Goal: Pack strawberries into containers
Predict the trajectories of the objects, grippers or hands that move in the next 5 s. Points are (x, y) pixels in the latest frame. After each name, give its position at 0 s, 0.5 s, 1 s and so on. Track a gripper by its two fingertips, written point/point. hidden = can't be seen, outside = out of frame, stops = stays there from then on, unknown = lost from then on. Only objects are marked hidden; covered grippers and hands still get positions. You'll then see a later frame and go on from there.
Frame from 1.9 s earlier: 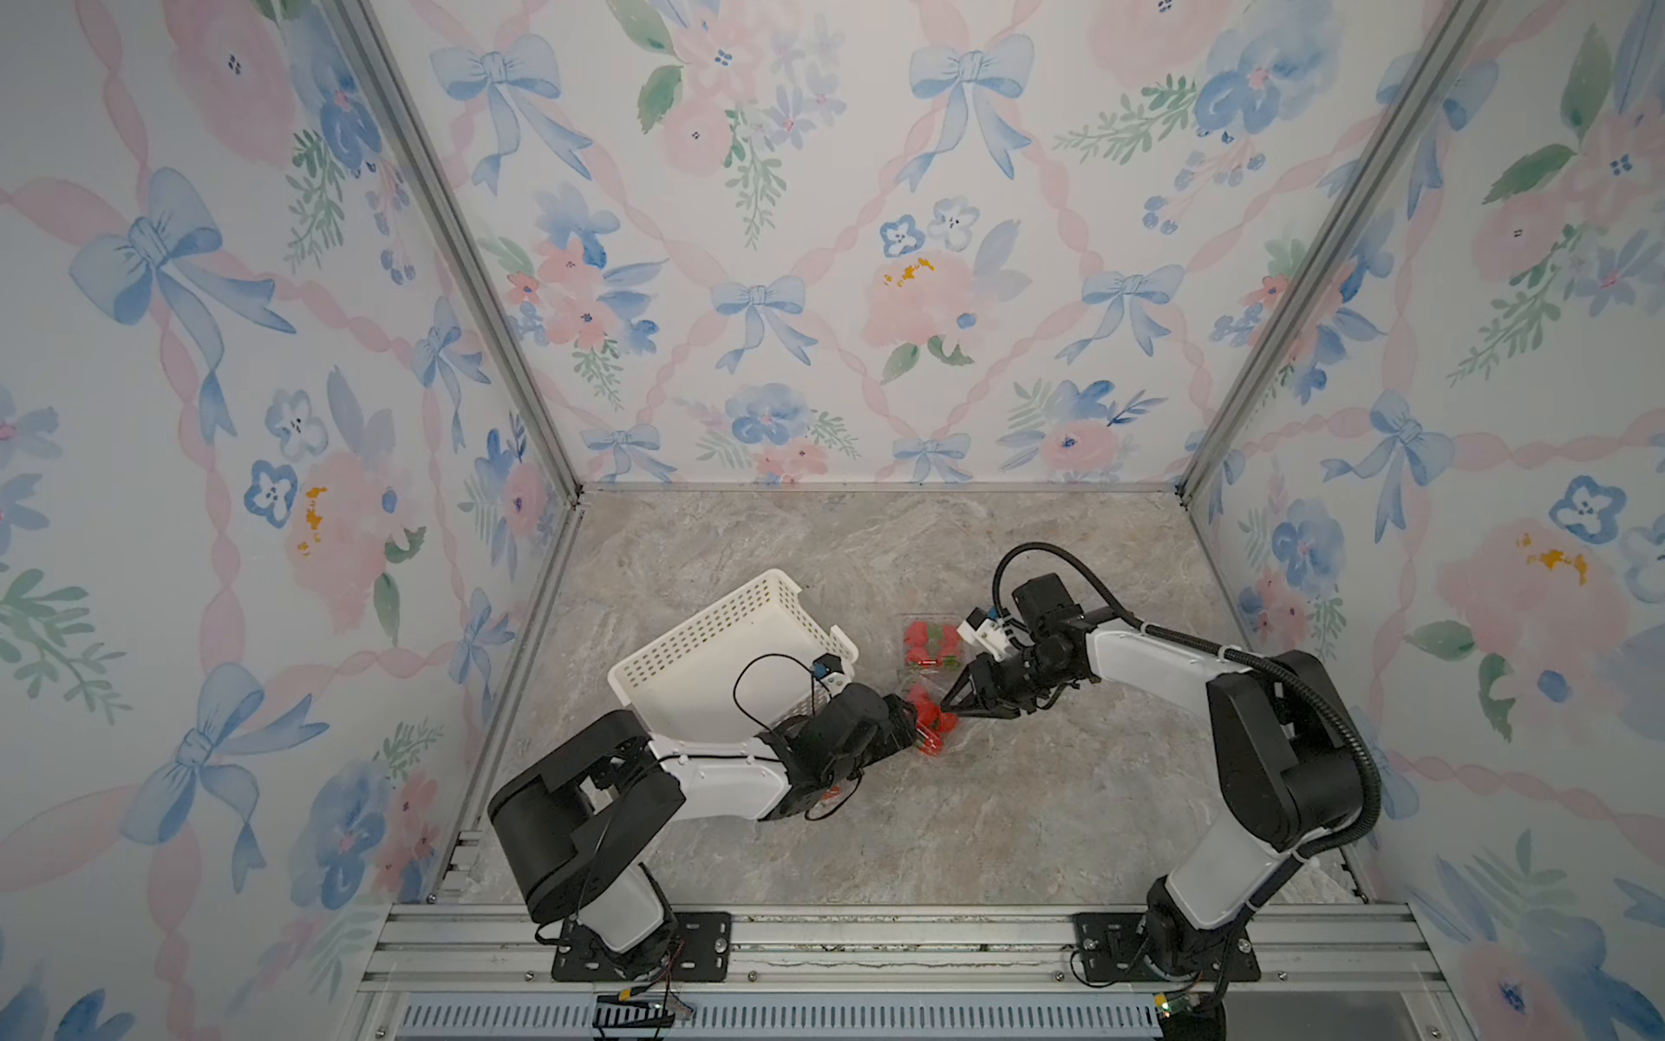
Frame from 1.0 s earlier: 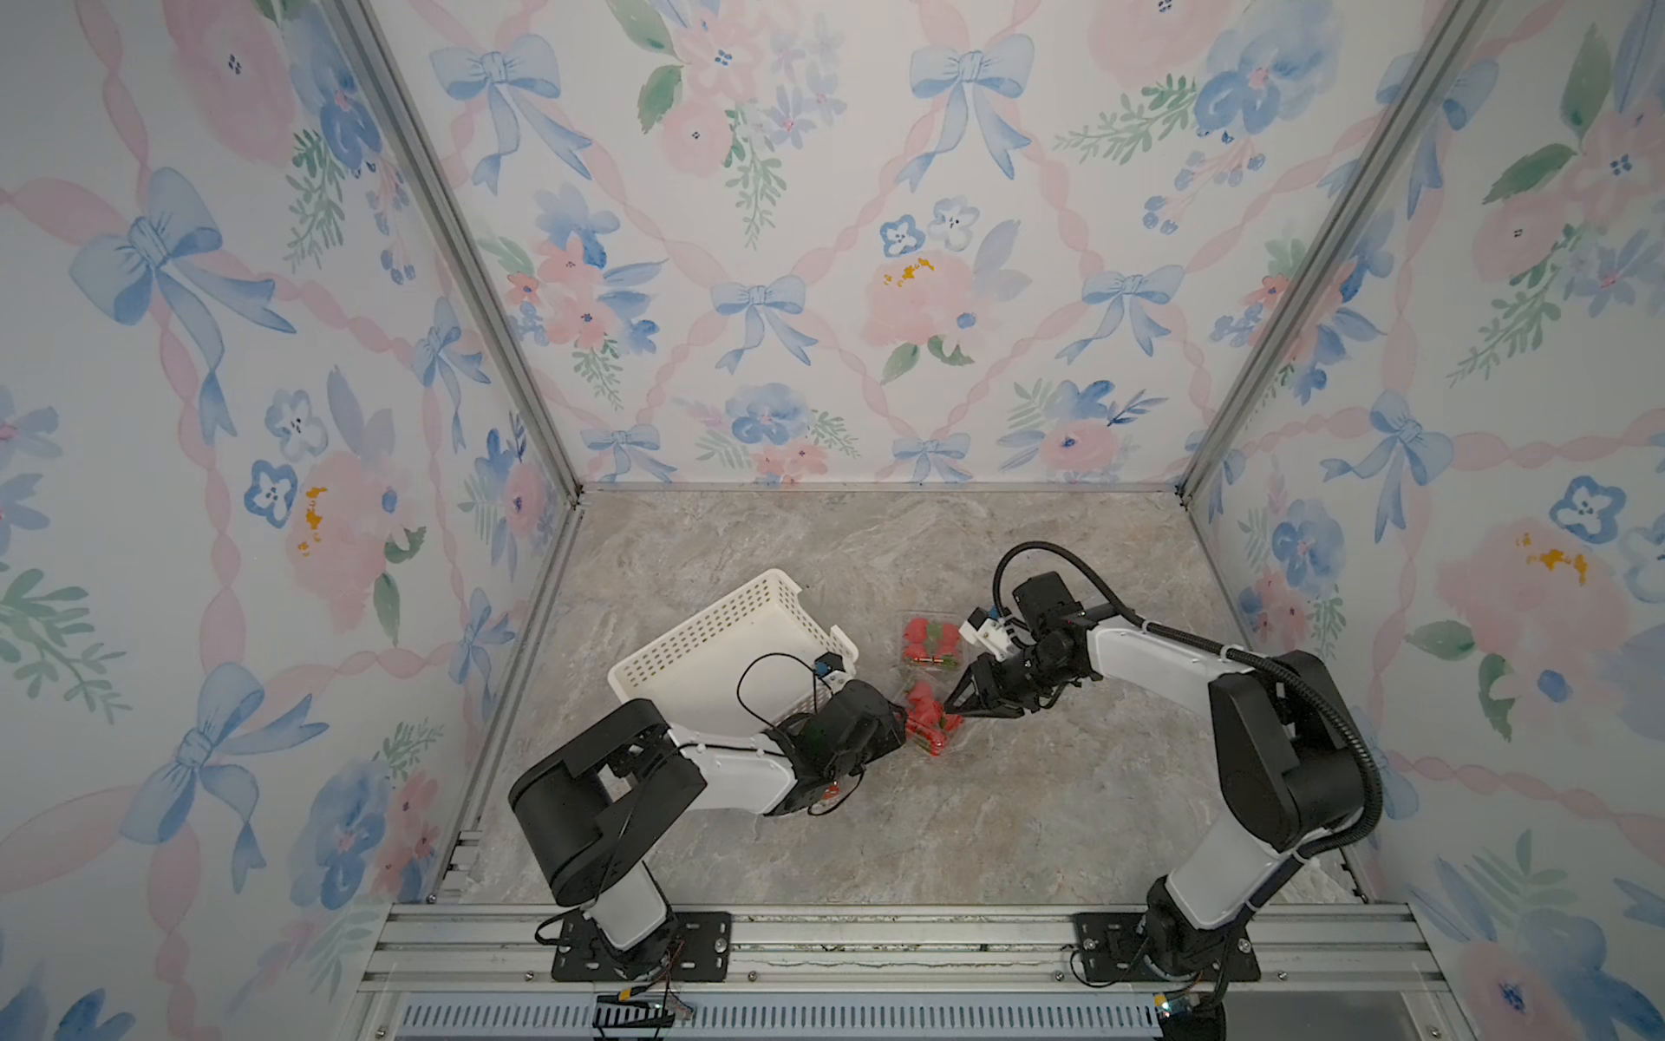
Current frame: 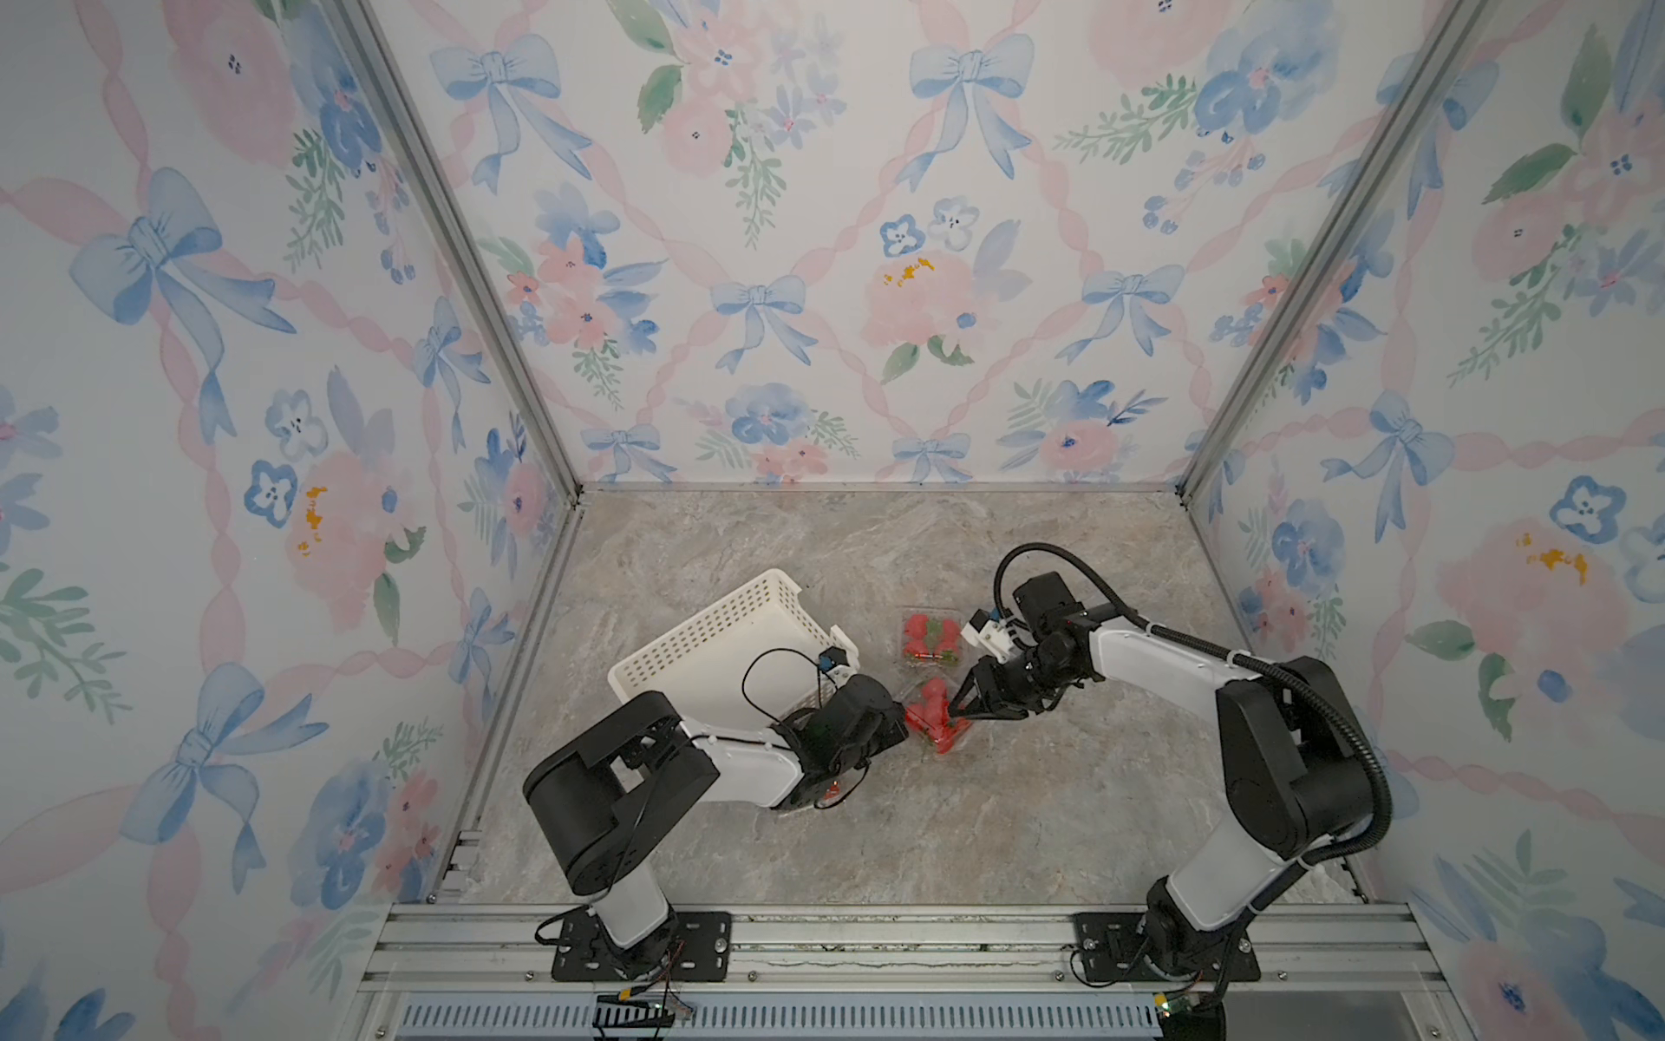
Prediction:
clear clamshell of red strawberries: (937, 716) (935, 714) (933, 714) (931, 715) (929, 710) (927, 706) (923, 700) (919, 692) (921, 689) (920, 681) (919, 674)
robot's left gripper: (897, 714)/(903, 711) (893, 717)/(910, 709) (891, 718)/(911, 709) (888, 723)/(914, 711) (896, 723)/(910, 716) (903, 715)/(905, 714) (894, 720)/(914, 710) (878, 708)/(904, 695) (867, 694)/(897, 678) (878, 689)/(904, 675) (878, 670)/(904, 654)

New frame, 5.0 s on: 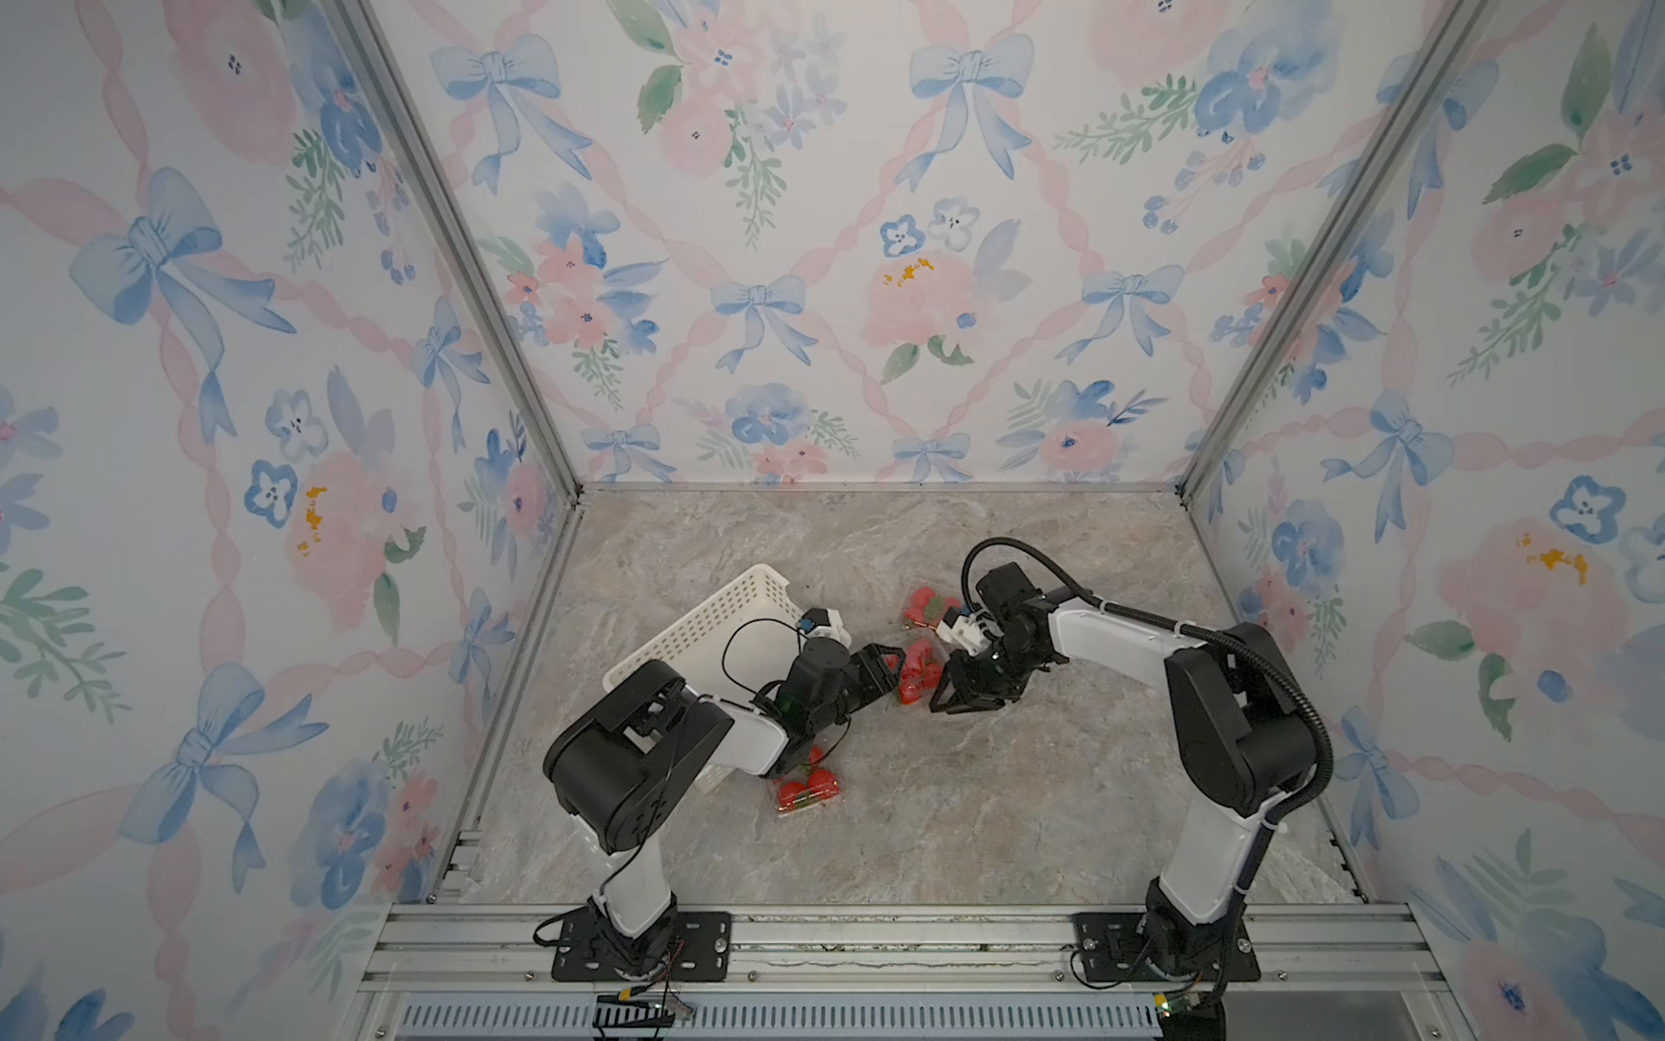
clear clamshell of red strawberries: (918, 674) (924, 674) (926, 672) (928, 666) (935, 649) (939, 645) (941, 645) stops
robot's left gripper: (878, 670)/(904, 654) (876, 668)/(902, 652) (884, 661)/(908, 646) (886, 661)/(908, 648) (892, 652)/(914, 638) (901, 643)/(920, 632) (906, 638)/(913, 634) (909, 636)/(910, 635) (911, 636)/(912, 635) (904, 640)/(919, 631) (905, 617)/(919, 607)
robot's right gripper: (931, 708)/(946, 710) (932, 708)/(947, 711) (939, 696)/(954, 699) (921, 678)/(936, 682) (920, 678)/(935, 681) (920, 683)/(935, 686) (939, 647)/(953, 652) (924, 632)/(937, 637) (923, 626)/(936, 631) (920, 621)/(933, 625) (921, 610)/(933, 616)

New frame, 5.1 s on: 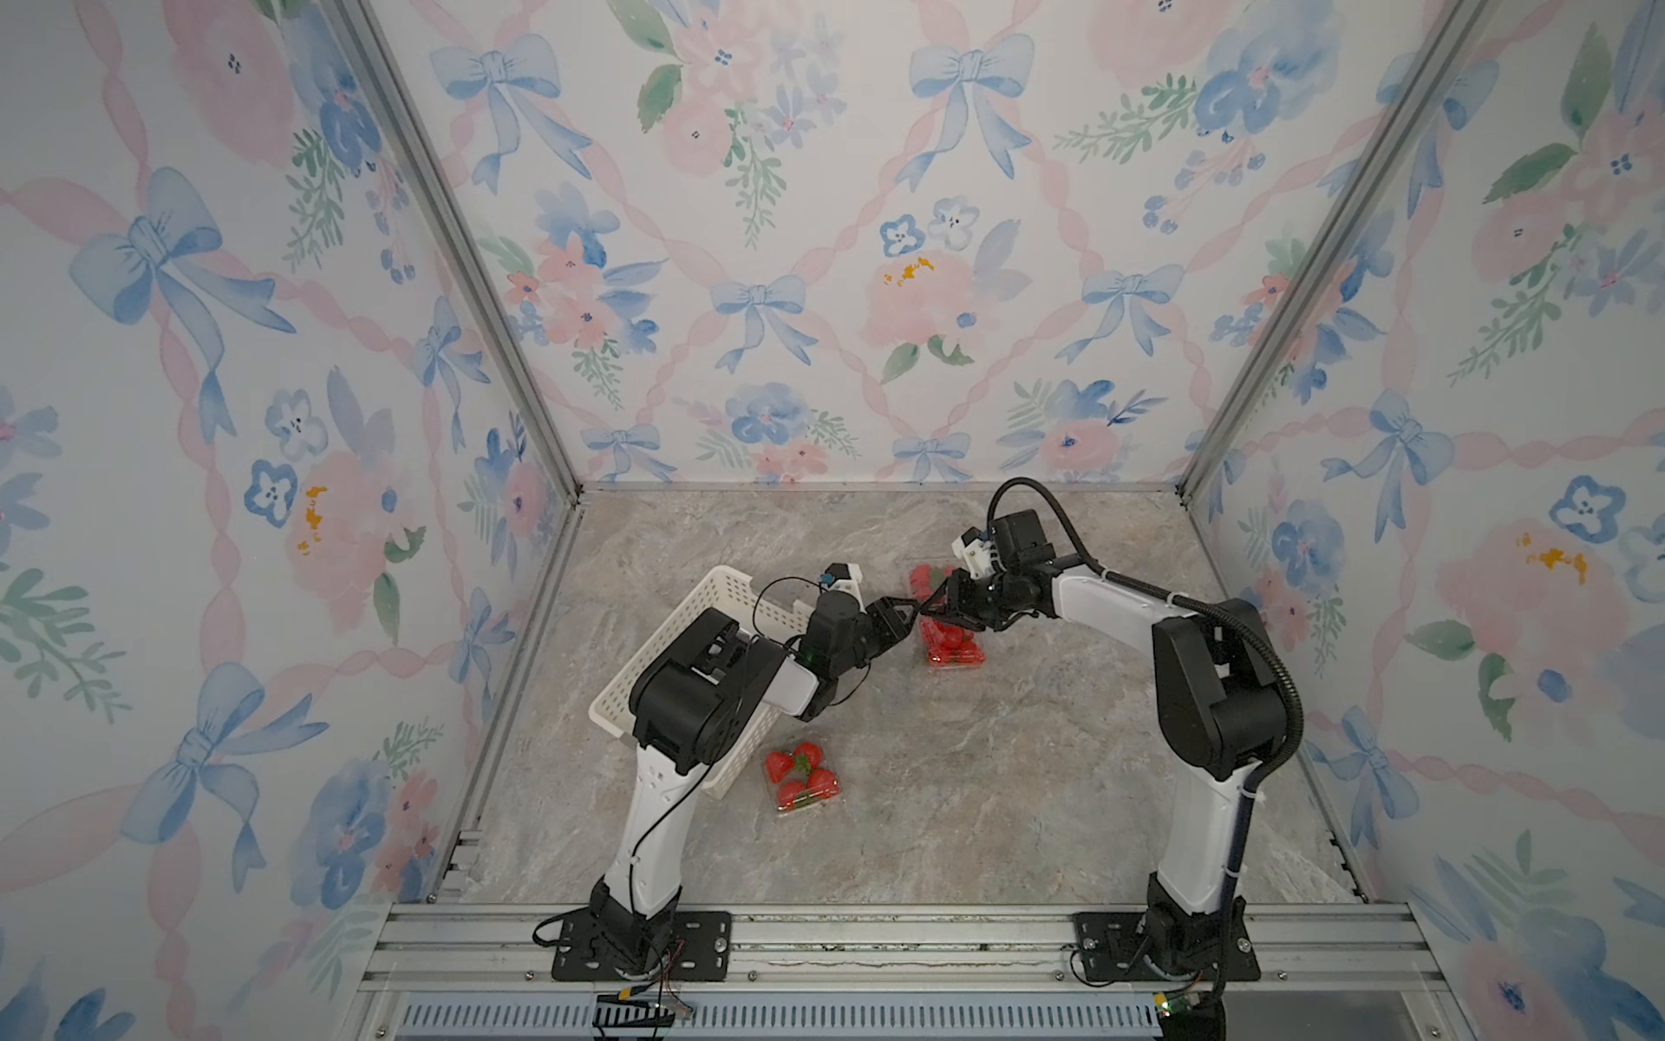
clear clamshell of red strawberries: (952, 643) (952, 645) (957, 653) (965, 674) (965, 679) (966, 684) (974, 697) (989, 706) stops
robot's left gripper: (906, 615)/(920, 606) (911, 623)/(923, 614) (917, 628)/(929, 620) (918, 634)/(929, 625) (915, 634)/(927, 624) (903, 641)/(917, 628) (923, 655)/(938, 643) (958, 681)/(973, 672) (955, 700)/(970, 692) stops
robot's right gripper: (921, 610)/(933, 615) (918, 610)/(929, 616) (918, 610)/(928, 616) (921, 616)/(929, 621) (915, 614)/(922, 617) (905, 618)/(912, 620) (920, 624)/(928, 625) (924, 621)/(933, 621) (937, 633)/(946, 634) (964, 626)/(974, 627) (1006, 659)/(1015, 660)

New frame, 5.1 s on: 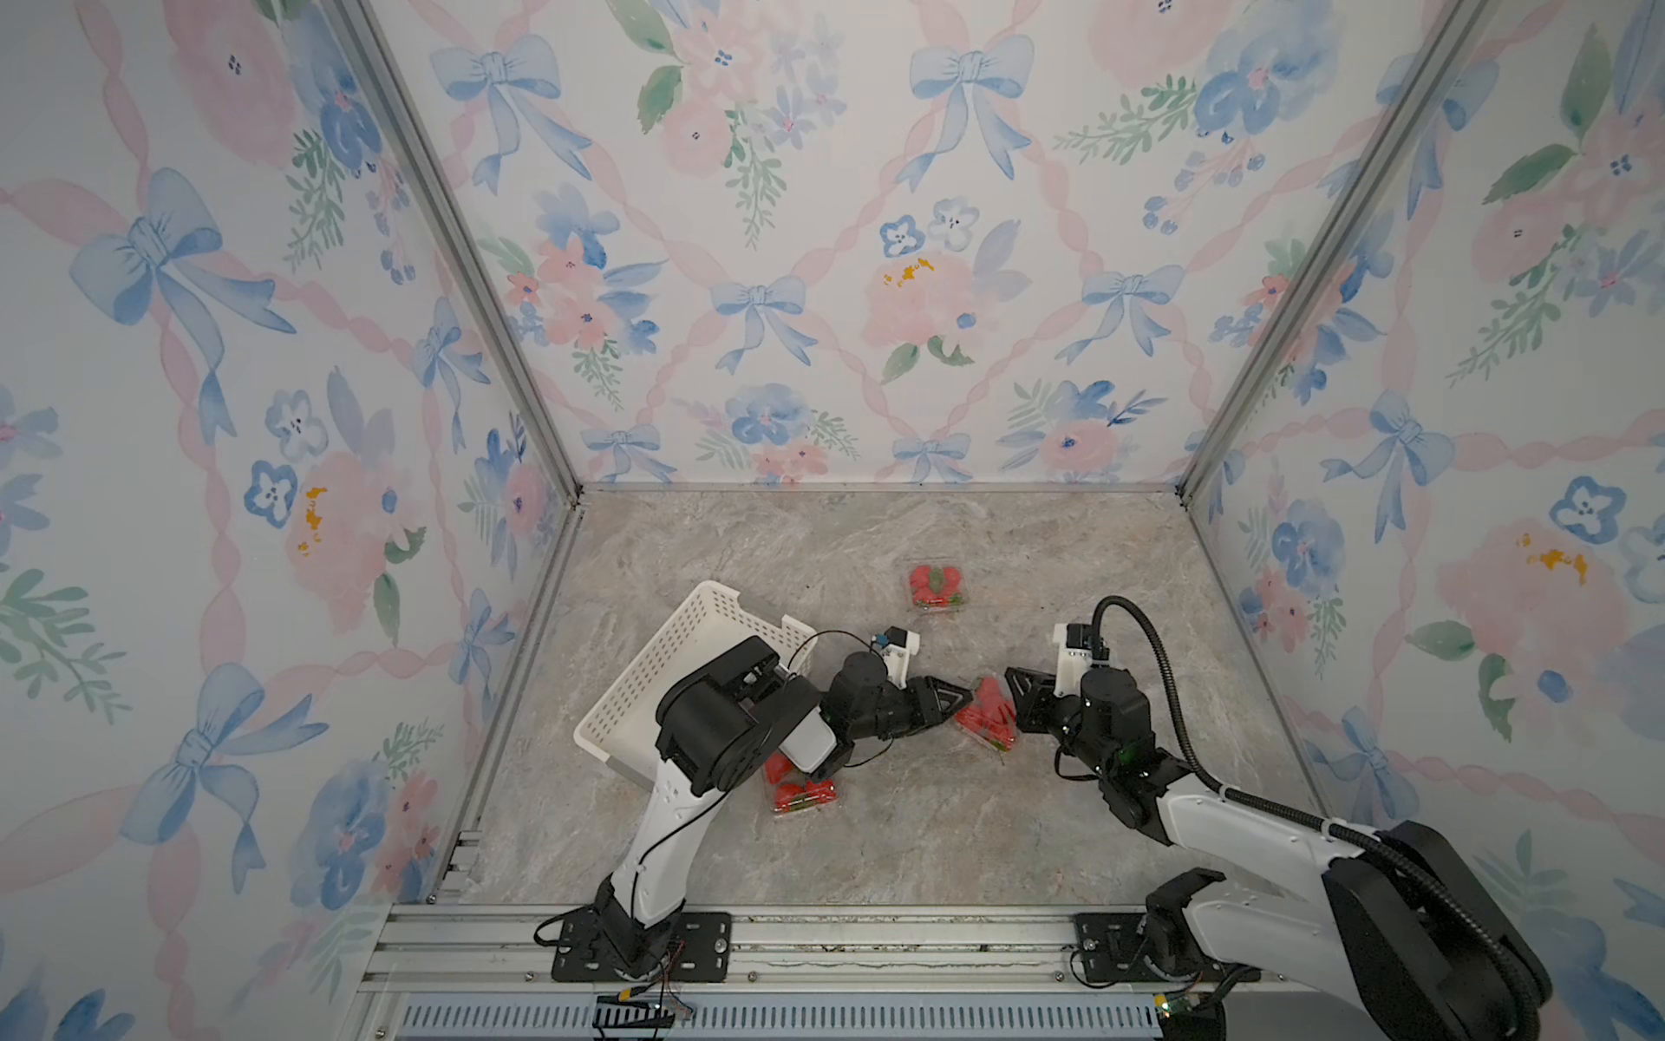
clear clamshell of red strawberries: (989, 713) (989, 713) (984, 715) (981, 719) (977, 724) (974, 729) (971, 734) stops
robot's left gripper: (960, 705)/(972, 699) (960, 705)/(972, 700) (958, 710)/(970, 704) (957, 714)/(969, 708) (950, 722)/(965, 715) (944, 724)/(959, 717) (940, 741)/(953, 735) (938, 748)/(952, 744) (940, 749)/(946, 747) (937, 759)/(954, 754) (932, 780)/(953, 772)
robot's right gripper: (1007, 671)/(1016, 672) (993, 694)/(1001, 694) (990, 693)/(997, 694) (981, 688)/(987, 689) (973, 686)/(980, 687) (964, 682)/(969, 683) stops

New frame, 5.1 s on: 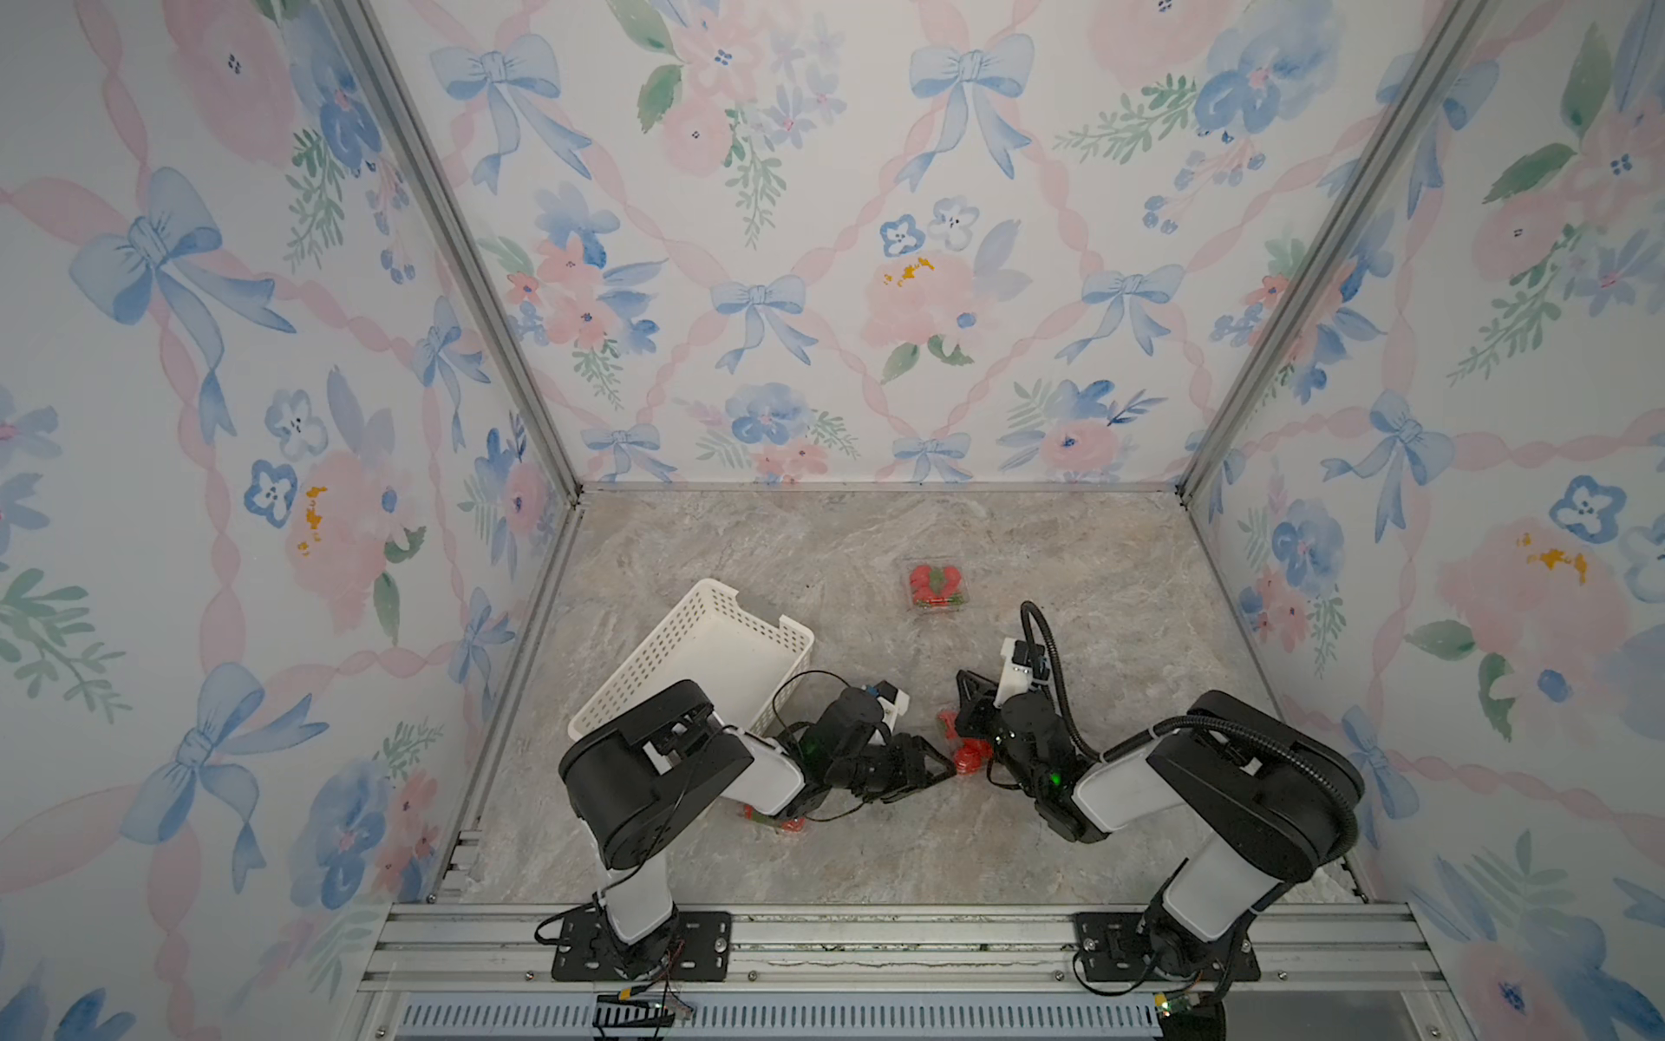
robot's left gripper: (932, 782)/(954, 773) (920, 768)/(947, 754) (931, 767)/(958, 752) (935, 767)/(956, 754) (941, 766)/(952, 759) (953, 770)/(960, 765) (979, 780)/(982, 779) (970, 767)/(972, 765) (950, 741)/(952, 740) (941, 717)/(953, 709) (948, 733)/(963, 724)

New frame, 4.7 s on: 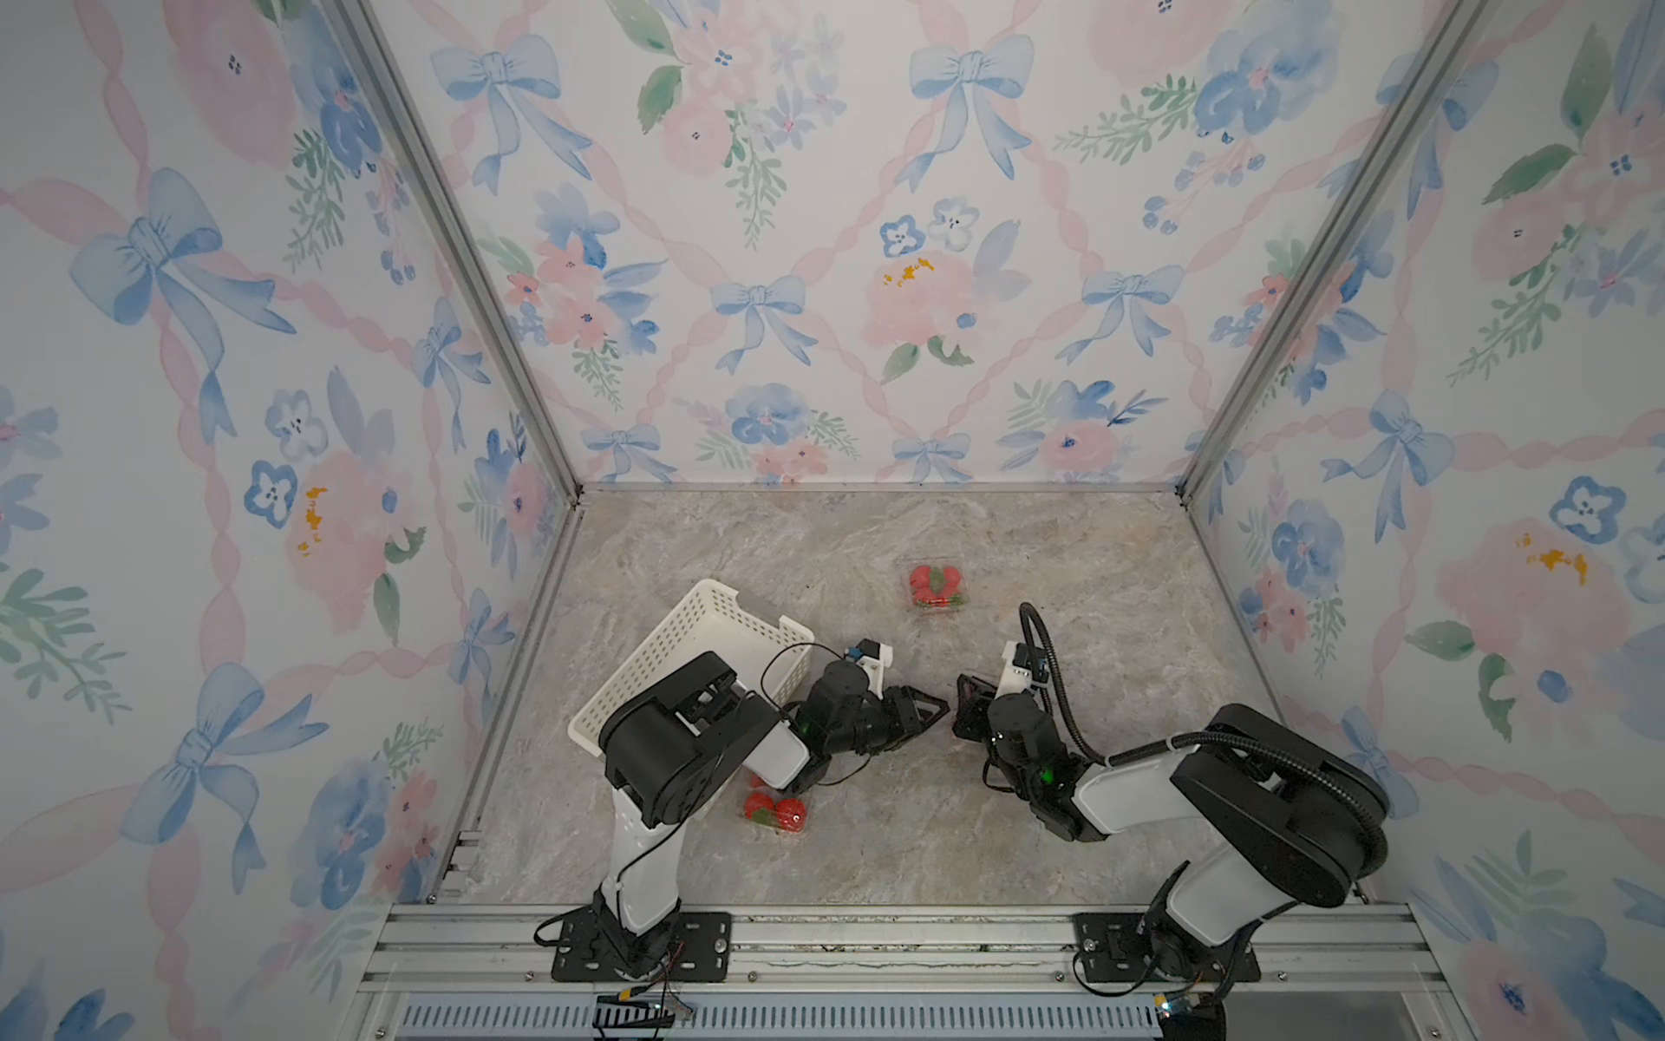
robot's left gripper: (933, 718)/(948, 709) (948, 735)/(963, 727) (950, 731)/(960, 726) (964, 714)/(966, 713) (973, 713)/(975, 712) (978, 713)/(980, 712) (974, 714)/(985, 707) (975, 715)/(985, 709) (976, 713)/(982, 709) (980, 709)/(981, 708) (980, 712)/(994, 704)
robot's right gripper: (962, 685)/(972, 688) (960, 684)/(969, 687) (959, 683)/(967, 685) (956, 689)/(966, 691) (962, 685)/(976, 690) (984, 683)/(1013, 691) (993, 678)/(1023, 687) stops

